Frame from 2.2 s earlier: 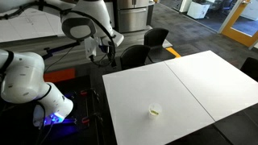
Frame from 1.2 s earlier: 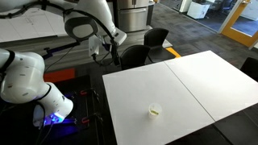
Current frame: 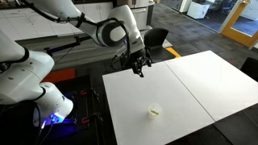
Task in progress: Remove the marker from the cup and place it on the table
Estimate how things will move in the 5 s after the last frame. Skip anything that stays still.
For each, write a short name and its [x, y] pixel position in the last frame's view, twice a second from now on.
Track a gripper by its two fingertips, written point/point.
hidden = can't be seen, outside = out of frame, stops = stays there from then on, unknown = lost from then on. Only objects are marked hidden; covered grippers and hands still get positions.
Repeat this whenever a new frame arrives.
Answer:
gripper: [143, 76]/[149, 66] [146, 78]/[153, 68] [146, 80]/[154, 72] [146, 84]/[156, 77] [151, 90]/[163, 84] [155, 95]/[166, 89] [155, 95]/[166, 90] [150, 94]/[162, 90] [148, 99]/[159, 96] [148, 102]/[159, 99] [149, 102]/[158, 100]

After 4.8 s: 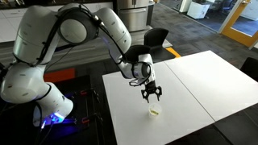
gripper: [149, 102]/[158, 100] [150, 103]/[158, 101] [152, 104]/[156, 104] [151, 106]/[156, 105] [151, 108]/[156, 107] [154, 109]/[159, 108] [155, 108]/[160, 107] [153, 109]/[159, 108] [153, 110]/[159, 109] [153, 111]/[159, 111] [153, 113]/[159, 112]

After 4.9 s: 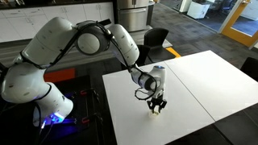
yellow marker: [154, 112] [155, 112] [154, 110] [152, 106] [149, 102] [152, 94] [158, 88] [160, 84] [161, 81] [162, 80] [160, 81]
clear plastic cup: [155, 111] [155, 112] [155, 110] [153, 109] [152, 107] stops
gripper: [153, 113]/[159, 112] [155, 113]/[158, 113] [156, 111]/[158, 110] [153, 106]/[156, 105] [148, 101]/[151, 100] [150, 93]/[153, 92] [156, 88]/[159, 87] [161, 83]/[163, 81] [161, 81]/[163, 79] [163, 81]/[165, 79] [163, 83]/[164, 82]

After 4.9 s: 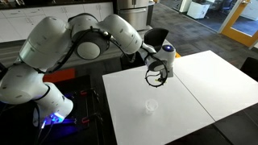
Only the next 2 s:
yellow marker: [160, 81] [159, 85] [159, 87] [158, 90] [158, 92]
gripper: [163, 83]/[164, 81] [162, 86]/[163, 85] [161, 88]/[163, 86] [160, 89]/[165, 84] [158, 86]/[164, 80]

